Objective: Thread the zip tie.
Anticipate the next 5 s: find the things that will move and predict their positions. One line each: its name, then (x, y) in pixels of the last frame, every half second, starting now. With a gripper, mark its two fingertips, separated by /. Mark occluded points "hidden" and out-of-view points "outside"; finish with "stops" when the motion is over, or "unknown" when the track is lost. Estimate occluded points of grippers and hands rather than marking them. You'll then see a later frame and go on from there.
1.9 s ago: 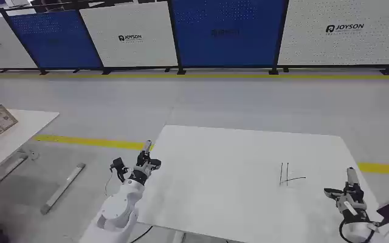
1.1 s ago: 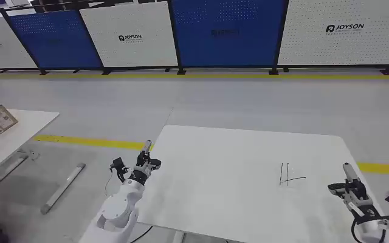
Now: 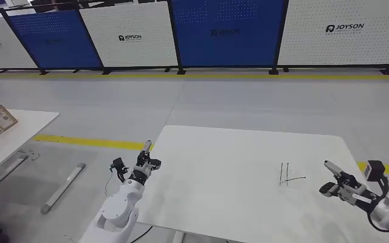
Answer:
robot's right gripper: (326, 162)/(321, 187) (333, 159)/(325, 183) (319, 156)/(319, 182) (318, 157)/(319, 183) (309, 158)/(309, 184) (303, 163)/(307, 190) (304, 157)/(310, 182) (299, 156)/(311, 182) (299, 156)/(311, 182) (302, 154)/(313, 179) (304, 161)/(319, 181)

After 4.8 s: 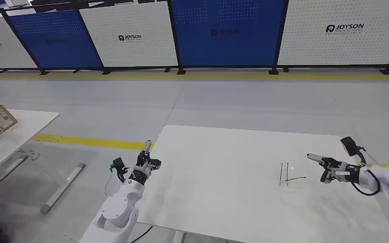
robot's right gripper: (308, 155)/(321, 177) (301, 165)/(319, 183) (300, 169)/(315, 186) (297, 169)/(313, 187) (295, 167)/(311, 185) (296, 170)/(308, 184) (298, 174)/(306, 183) (299, 173)/(305, 181) (300, 174)/(304, 178) (302, 175)/(302, 176) (302, 174)/(303, 175)

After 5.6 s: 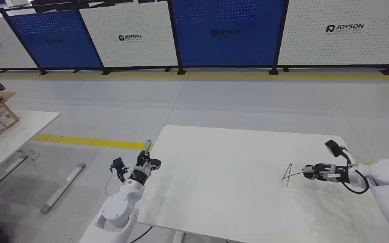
black zip tie: (295, 174) (295, 173) (295, 173) (292, 171) (282, 173) (277, 181) (273, 187) (271, 189) (264, 189) (257, 186) (255, 178)
robot's left gripper: (156, 160)/(149, 139) (156, 160)/(149, 139) (156, 160)/(149, 139) (156, 160)/(149, 139) (156, 160)/(149, 139) (156, 160)/(149, 139) (156, 160)/(149, 139) (184, 170)/(183, 153) (189, 173)/(186, 155) (199, 182)/(199, 163) (212, 190)/(214, 170)
robot's right gripper: (302, 171)/(302, 171) (304, 169)/(305, 169) (304, 170)/(304, 170) (301, 167)/(301, 167) (290, 171)/(290, 171) (290, 174)/(290, 175) (283, 185)/(283, 185) (283, 185)/(283, 185) (275, 187)/(274, 187) (269, 186)/(269, 187) (267, 175)/(267, 175)

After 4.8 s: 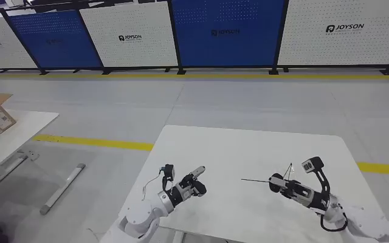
black zip tie: (257, 180) (255, 176) (254, 172) (252, 171) (246, 175) (240, 179) (238, 180) stops
robot's left gripper: (204, 185)/(204, 165) (214, 191)/(217, 170) (222, 193)/(224, 171) (223, 193)/(225, 170) (237, 197)/(239, 175) (240, 196)/(240, 174) (239, 191)/(239, 172) (241, 189)/(239, 171) (238, 182)/(235, 164) (240, 184)/(238, 169) (241, 178)/(240, 171)
robot's right gripper: (268, 179)/(268, 179) (265, 176)/(265, 176) (264, 171)/(264, 171) (264, 169)/(264, 170) (256, 172)/(256, 172) (250, 176)/(250, 176) (248, 178)/(248, 178) stops

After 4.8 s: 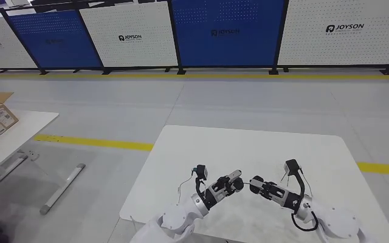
black zip tie: (239, 182) (239, 182) (238, 182) (233, 179) (227, 177) (223, 170) (219, 163) (215, 157) (211, 155) (213, 160) (221, 168)
robot's left gripper: (241, 178)/(240, 169) (241, 178)/(241, 175) (243, 183)/(244, 179) (244, 182)/(244, 181) (236, 176)/(237, 176) (229, 174)/(229, 174) (223, 155)/(223, 155) (221, 155)/(221, 155) (216, 152)/(216, 152) (219, 159)/(218, 158) (225, 166)/(225, 166)
robot's right gripper: (249, 181)/(249, 181) (249, 181)/(249, 181) (249, 181)/(249, 181) (249, 181)/(249, 181) (258, 175)/(258, 183) (266, 176)/(263, 187) stops

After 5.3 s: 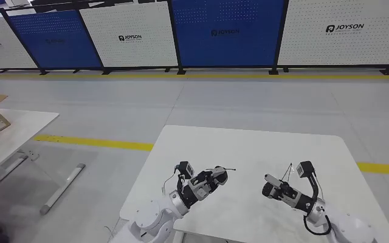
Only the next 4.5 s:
black zip tie: (221, 169) (219, 160) (220, 161) (223, 171) (225, 176) (228, 177) (230, 178) (232, 175) (233, 175) (234, 179)
robot's left gripper: (225, 167)/(225, 166) (225, 158)/(225, 157) (228, 160)/(228, 160) (229, 174)/(229, 173) (230, 175)/(230, 174) (233, 182)/(233, 182) (236, 176)/(236, 176) (238, 173)/(238, 173) (238, 172)/(238, 172) (241, 182)/(241, 182)

